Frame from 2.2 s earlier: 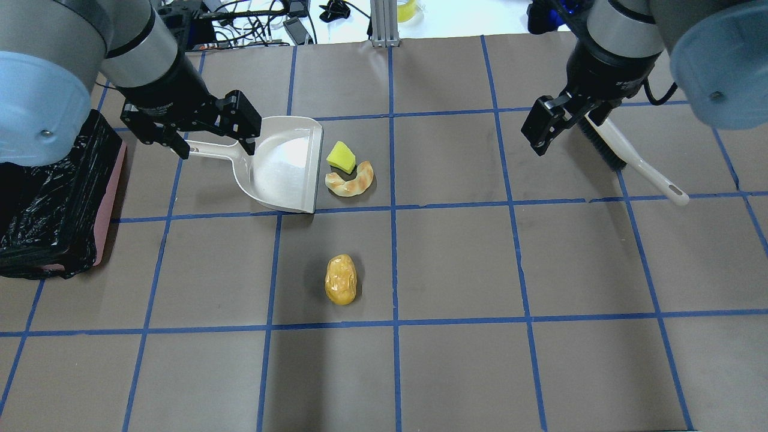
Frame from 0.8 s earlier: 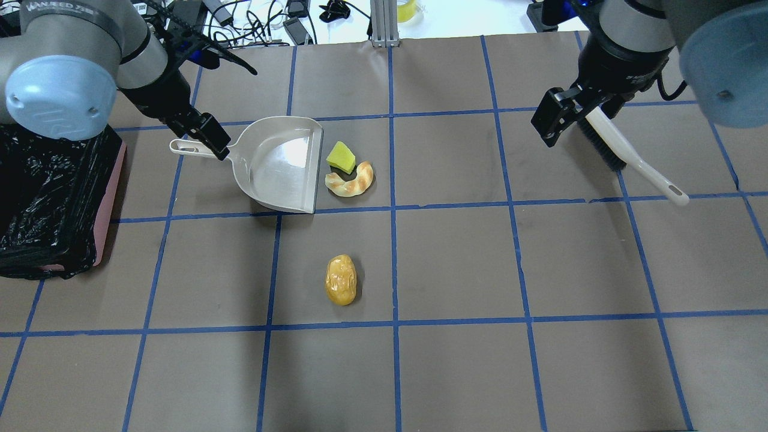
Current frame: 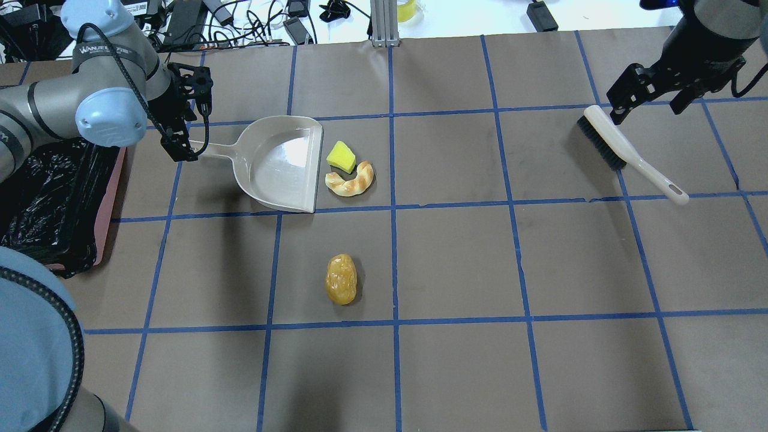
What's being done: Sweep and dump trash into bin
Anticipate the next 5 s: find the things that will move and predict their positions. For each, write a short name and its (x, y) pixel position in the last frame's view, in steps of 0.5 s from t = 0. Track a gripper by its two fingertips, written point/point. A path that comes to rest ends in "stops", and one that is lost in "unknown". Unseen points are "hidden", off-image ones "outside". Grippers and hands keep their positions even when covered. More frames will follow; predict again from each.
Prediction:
robot's left gripper: (192, 125)/(193, 162) (196, 130)/(194, 165) (205, 141)/(202, 174) (206, 145)/(203, 173) (207, 148)/(204, 174) (210, 155)/(208, 167) stops
robot's right gripper: (616, 120)/(671, 111) (639, 126)/(687, 115) (651, 155)/(690, 141) (660, 189)/(693, 174) (658, 206)/(690, 190) (658, 205)/(686, 189) (663, 196)/(686, 183) (662, 195)/(685, 182) (661, 197)/(682, 185) (663, 196)/(677, 189) (664, 191)/(675, 185)

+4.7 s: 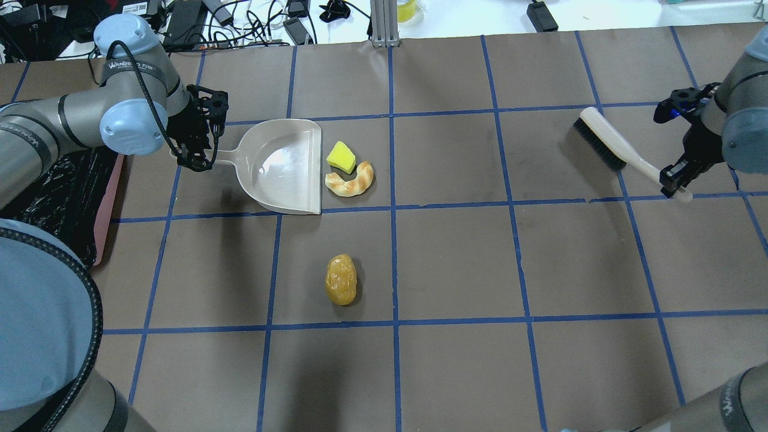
white hand brush with black bristles: (624, 151) (615, 140) (594, 133) (557, 140) (521, 147) (457, 155) (400, 158) (365, 163) (365, 167) (373, 170) (366, 178)
robot's right gripper: (665, 194)/(675, 188) (659, 187)/(670, 182) (628, 182)/(640, 179) (574, 186)/(588, 185) (510, 199)/(524, 199) (455, 210)/(469, 209) (409, 211)/(422, 209) (379, 216)/(392, 213) (384, 218)/(397, 215) (383, 220)/(397, 219) (369, 233)/(383, 234)

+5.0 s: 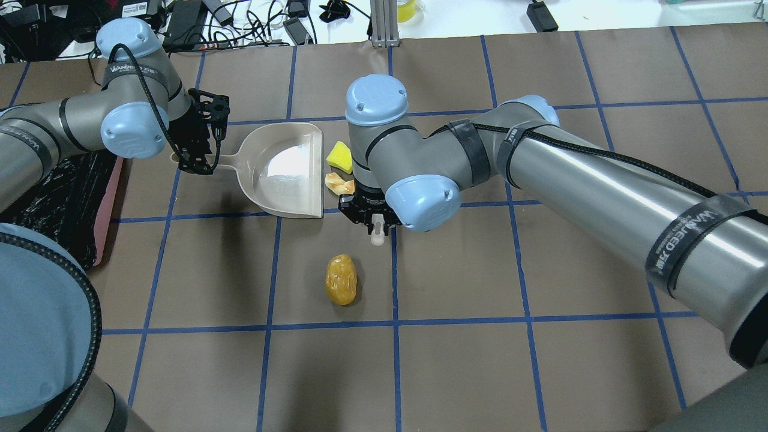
white dustpan: (275, 169) (275, 169) (275, 169) (273, 170) (270, 184) (265, 222) (266, 257) (268, 278) stops
white hand brush with black bristles: (366, 179) (335, 197) (301, 215) (280, 212) (286, 194) (339, 152) (378, 175) (400, 245) (392, 290) (377, 306) (365, 307)
yellow sponge piece: (341, 156) hidden (320, 160) (311, 163) (305, 178) (301, 214) (302, 249) (304, 269) stops
croissant: (348, 181) (328, 188) hidden hidden hidden (268, 262) (270, 286) (273, 308) stops
robot's left gripper: (210, 163)/(209, 175) (211, 164)/(209, 175) (211, 164)/(209, 176) (210, 164)/(209, 176) (204, 173)/(203, 185) (197, 210)/(194, 223) (196, 252)/(193, 267) (196, 274)/(194, 290) stops
robot's right gripper: (368, 234)/(381, 235) (336, 256)/(349, 257) (294, 274)/(308, 275) (258, 274)/(273, 275) (264, 246)/(279, 246) (325, 195)/(340, 195) (381, 224)/(396, 222) (406, 304)/(421, 302) (390, 347)/(405, 347) (366, 366)/(381, 367) (354, 367)/(369, 368)

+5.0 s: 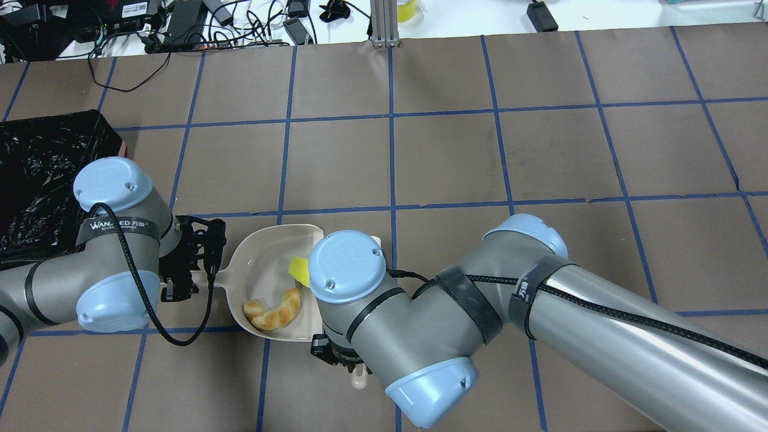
white dustpan: (269, 281) (269, 281) (269, 280) (269, 279) (268, 275) (265, 267) (233, 235) (176, 210) (91, 192) (36, 186) (2, 180)
white hand brush with black bristles: (365, 307) (352, 306) (320, 299) (286, 292) (274, 272) (302, 232) (388, 176) (461, 137) (522, 122) (559, 121) (613, 148)
yellow sponge piece: (304, 272) (302, 270) hidden hidden hidden (257, 268) (224, 240) (168, 216) (83, 202) (29, 197) hidden
croissant: (274, 311) (274, 311) hidden hidden hidden (270, 293) (240, 263) (185, 238) (103, 221) (48, 214) (5, 203)
golden potato: hidden hidden hidden hidden (276, 249) (270, 241) (238, 209) (183, 183) (97, 167) (39, 161) (0, 161)
robot's left gripper: (197, 277)/(195, 293) (198, 277)/(195, 293) (198, 277)/(195, 292) (198, 274)/(196, 290) (197, 274)/(196, 290) (194, 268)/(193, 283) (164, 243)/(163, 258) (107, 221)/(107, 236) (3, 217)/(3, 233) outside outside
robot's right gripper: (353, 367)/(368, 369) (340, 366)/(355, 367) (297, 366)/(313, 368) (248, 359)/(264, 362) (257, 344)/(275, 344) (313, 300)/(329, 298) (381, 237)/(397, 235) (454, 193)/(469, 193) (529, 174)/(545, 172) (608, 173)/(622, 168) (665, 195)/(675, 188)

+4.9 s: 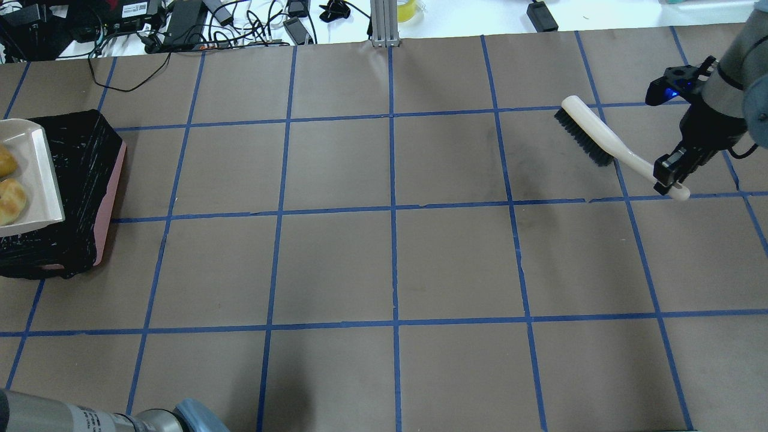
white dustpan: (2, 180) (2, 179) (3, 183) (4, 187) (4, 174) (4, 164) (4, 154) (5, 146) (6, 143) (20, 138) (61, 129)
white hand brush with black bristles: (610, 145) (624, 159) (628, 161) (632, 162) (633, 160) stops
yellow sponge piece: hidden hidden hidden hidden (11, 162) (11, 158) (14, 150) (32, 155) (59, 179) (62, 185) (62, 185)
golden potato: (0, 161) hidden hidden (6, 161) (66, 168) (77, 167) stops
robot's right gripper: (656, 190)/(668, 184) (681, 206)/(690, 199) (688, 208)/(696, 201) (685, 205)/(693, 199) (685, 204)/(694, 198) (687, 203)/(696, 197) (687, 203)/(696, 197) (684, 202)/(695, 196) (679, 201)/(707, 184) (684, 188)/(719, 168) (672, 162)/(713, 143)

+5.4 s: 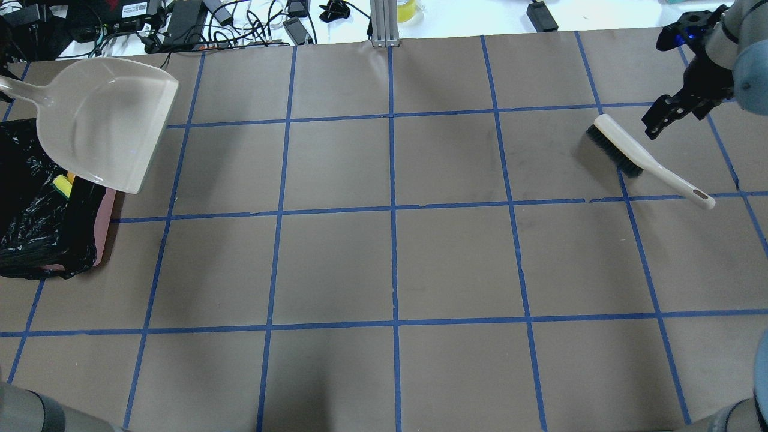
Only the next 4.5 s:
white dustpan: (97, 120) (186, 126) (234, 135) (256, 146) (271, 153) (273, 158) stops
robot's left gripper: (16, 85)/(8, 101) (136, 115)/(131, 129) (189, 140)/(185, 152) (202, 150)/(199, 162) (209, 148)/(206, 160) (212, 151)/(209, 163) (209, 128)/(204, 160) (209, 106)/(216, 143) (207, 100)/(241, 133) (189, 119)/(246, 129)
robot's right gripper: (651, 136)/(695, 118) (616, 112)/(667, 97) (558, 100)/(615, 90) (493, 115)/(552, 105) (485, 112)/(545, 103) (494, 96)/(555, 90) (501, 103)/(563, 98) (504, 120)/(566, 113) (501, 121)/(563, 114) (502, 115)/(565, 108)

